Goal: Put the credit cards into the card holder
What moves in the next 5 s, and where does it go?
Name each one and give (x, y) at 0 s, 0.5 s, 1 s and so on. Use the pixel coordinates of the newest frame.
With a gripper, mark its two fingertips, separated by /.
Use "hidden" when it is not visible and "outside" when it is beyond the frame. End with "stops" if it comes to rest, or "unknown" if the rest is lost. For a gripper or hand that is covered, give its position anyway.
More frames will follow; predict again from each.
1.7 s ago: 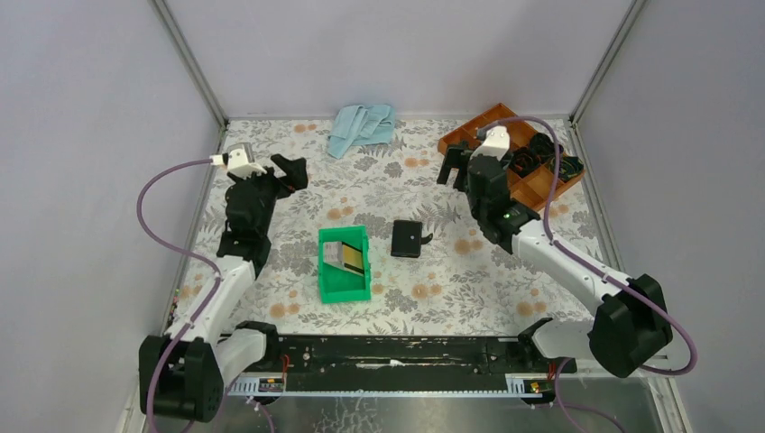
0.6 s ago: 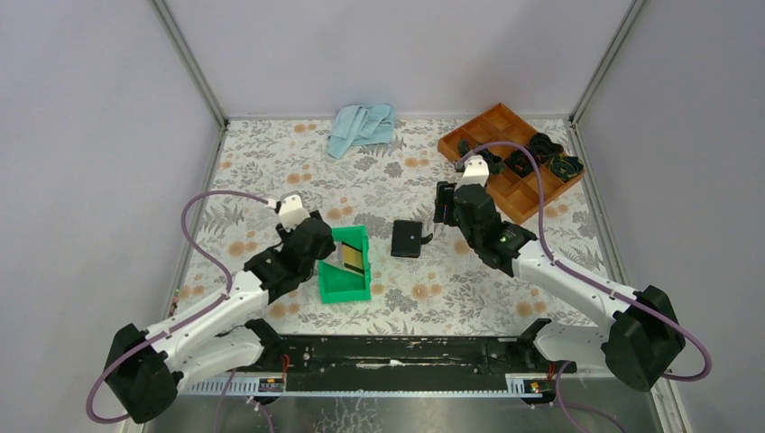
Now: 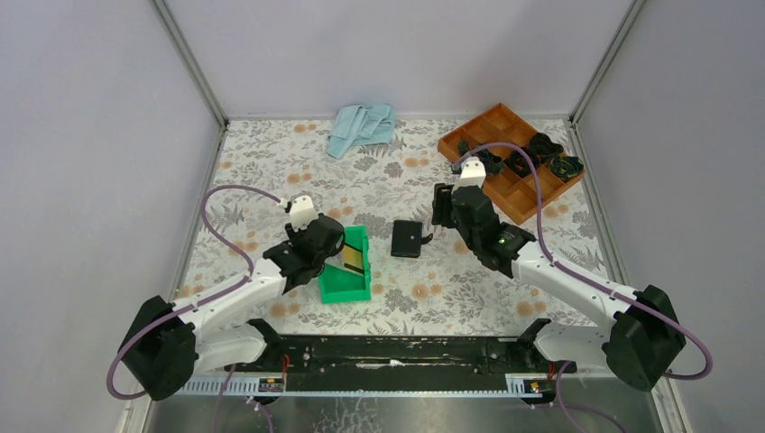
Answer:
green plastic bin: (344, 264) (344, 264) (344, 264) (344, 264) (346, 256) (348, 243) (355, 224) (360, 207) (364, 197) stops
gold credit card: (353, 257) (353, 257) (353, 257) (353, 256) (353, 249) (353, 236) (358, 216) (363, 199) (367, 190) stops
stack of credit cards: (343, 257) (343, 257) (343, 257) (343, 256) (344, 249) (345, 236) (352, 217) (357, 200) (361, 191) stops
robot's left gripper: (312, 242)/(326, 237) (311, 234)/(319, 230) (315, 235)/(326, 231) (317, 237)/(324, 235) (320, 232)/(322, 231) (315, 222)/(317, 221) (321, 201)/(323, 200) (324, 183)/(326, 183) (332, 173)/(334, 172) (331, 172)/(338, 169) (326, 167)/(344, 160)
robot's right gripper: (434, 202)/(455, 200) (431, 205)/(452, 202) (431, 207)/(452, 204) (432, 209)/(453, 206) (432, 210)/(453, 207) (432, 211)/(453, 207) (429, 215)/(450, 211) (426, 214)/(447, 210) (412, 222)/(432, 220) (406, 238)/(425, 236) (395, 227)/(414, 223)

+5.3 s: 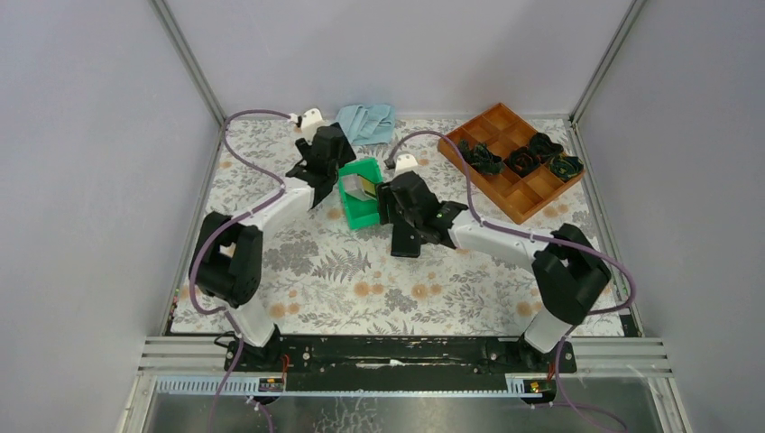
robot's left gripper: (321, 155)/(342, 145) (299, 181)/(319, 166) (297, 186)/(317, 170) (298, 188)/(318, 172) (298, 188)/(318, 172) (301, 189)/(320, 173) stops
robot's right gripper: (379, 209)/(399, 203) (359, 193)/(379, 186) (358, 196)/(376, 188) (361, 194)/(373, 189) (363, 195)/(369, 192) (364, 194)/(370, 192) (364, 195)/(371, 192) (362, 193)/(370, 190) (363, 191)/(370, 188) (359, 194)/(370, 190) (356, 194)/(366, 191)

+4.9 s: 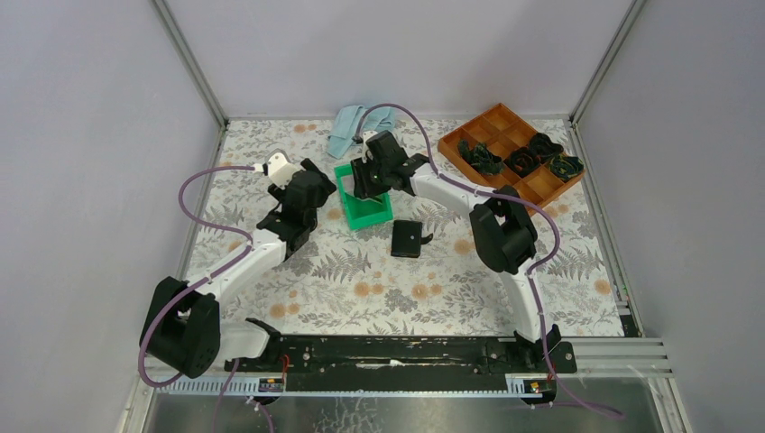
robot's right gripper: (356, 195)/(366, 191) (358, 193)/(362, 191) (360, 191)/(361, 190) (360, 190)/(361, 190) (361, 190)/(361, 190) (365, 187)/(365, 187) (370, 180)/(370, 180) (374, 181)/(374, 181) (372, 181)/(374, 181) (365, 184)/(372, 181) (356, 190)/(368, 187)

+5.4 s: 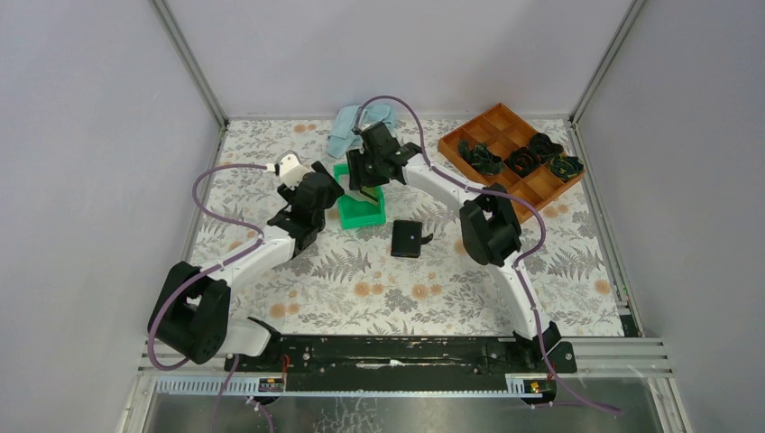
robot's left gripper: (312, 192)/(333, 179) (312, 193)/(333, 179) (312, 193)/(333, 179) (313, 192)/(334, 179) (314, 192)/(335, 179) (316, 193)/(337, 180) (316, 193)/(337, 180) (319, 198)/(336, 186) (318, 204)/(323, 199) (327, 207)/(327, 207) (337, 209)/(337, 209)

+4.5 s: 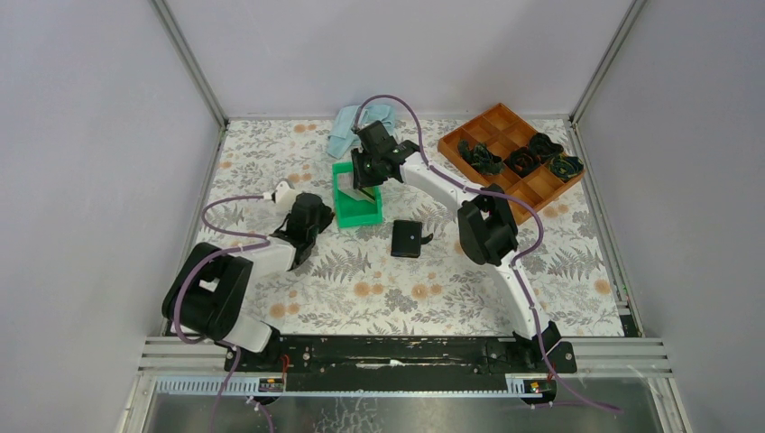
robot's left gripper: (328, 207)/(328, 207) (337, 209)/(337, 209) (343, 210)/(343, 210) (347, 208)/(347, 208) stops
robot's right gripper: (356, 186)/(361, 185) (356, 185)/(361, 184) (360, 182)/(364, 181) (369, 177)/(369, 177) (360, 187)/(373, 183) (356, 189)/(368, 185) (359, 191)/(369, 188) (362, 184)/(364, 184) stops

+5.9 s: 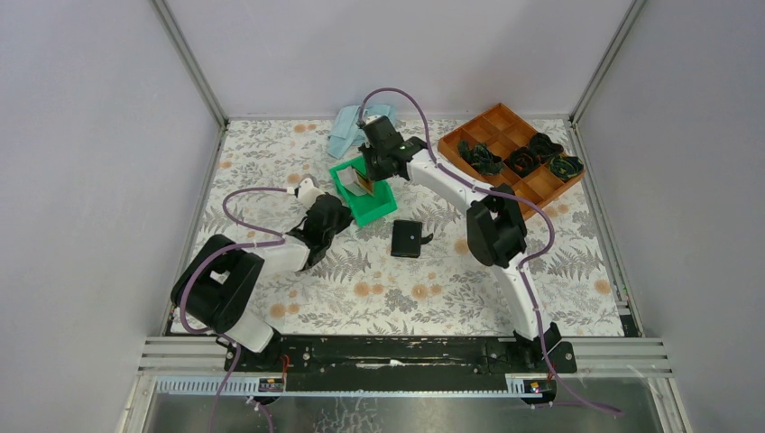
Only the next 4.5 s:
gold credit card: (367, 181) (371, 173) (385, 178) (397, 215) (401, 252) (399, 261) (399, 261) (399, 261) (399, 242) (398, 230)
robot's left gripper: (348, 208)/(348, 208) (341, 208)/(346, 204) (332, 202)/(347, 192) (360, 203)/(375, 204) (379, 222)/(387, 230) (392, 243)/(397, 251) (398, 255)/(401, 261) (400, 259)/(400, 259) (402, 251)/(402, 251) (397, 220)/(397, 220)
robot's right gripper: (371, 176)/(371, 176) (374, 169)/(374, 169) (389, 173)/(389, 173) (410, 210)/(410, 210) (411, 251)/(411, 251) (411, 257)/(411, 257) (409, 255)/(409, 255) (409, 254)/(409, 254) (407, 234)/(414, 231) (420, 227)/(430, 224)

